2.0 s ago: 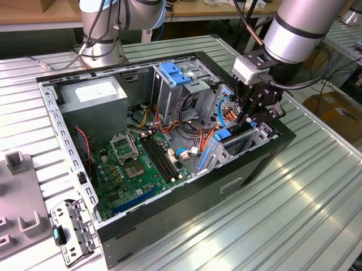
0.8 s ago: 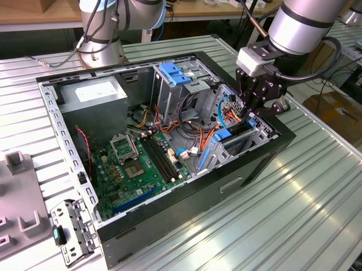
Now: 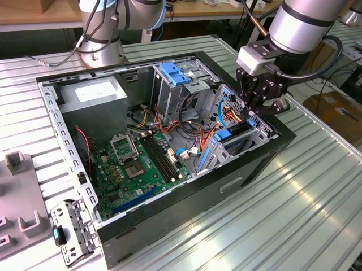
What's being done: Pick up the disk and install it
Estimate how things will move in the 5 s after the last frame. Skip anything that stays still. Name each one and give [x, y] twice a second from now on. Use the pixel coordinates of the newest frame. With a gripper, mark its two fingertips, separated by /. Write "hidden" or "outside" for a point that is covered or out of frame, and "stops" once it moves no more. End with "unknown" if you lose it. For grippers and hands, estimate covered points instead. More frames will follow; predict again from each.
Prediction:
gripper: [245, 117]/[246, 117] [246, 117]/[246, 117] [246, 116]/[246, 116] [247, 114]/[247, 115] [247, 114]/[247, 114] [246, 115]/[246, 115] [240, 117]/[241, 117] [242, 114]/[242, 114] [247, 105]/[248, 105] [249, 103]/[249, 103] [245, 100]/[245, 100]

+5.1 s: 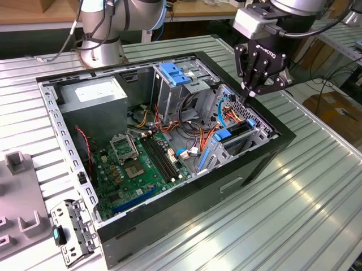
gripper: [244, 100]/[245, 100] [243, 99]/[243, 99] [241, 98]/[242, 98] [241, 98]/[242, 98] [241, 98]/[242, 98] [239, 98]/[239, 98] [234, 95]/[234, 95] [231, 93]/[232, 93] [232, 92]/[232, 92] [230, 92]/[233, 93] [232, 94]/[236, 96]

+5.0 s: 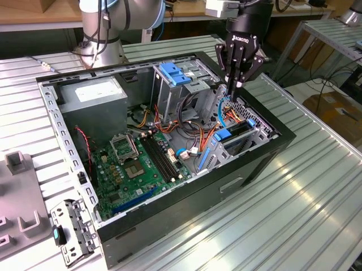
gripper: [232, 94]/[236, 96] [231, 97]/[236, 99] [233, 99]/[235, 100] [234, 100]/[236, 101] [234, 100]/[236, 101] [233, 101]/[235, 102] [228, 104]/[230, 105] [230, 108]/[232, 110] [233, 111]/[235, 113] stops

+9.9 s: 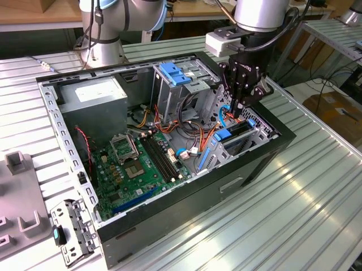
gripper: [236, 112]/[238, 114] [236, 112]/[238, 114] [234, 111]/[236, 113] [235, 114]/[236, 116] [235, 116]/[237, 118] [236, 120]/[238, 122] [237, 121]/[239, 122] [235, 120]/[237, 122] [237, 122]/[239, 124] stops

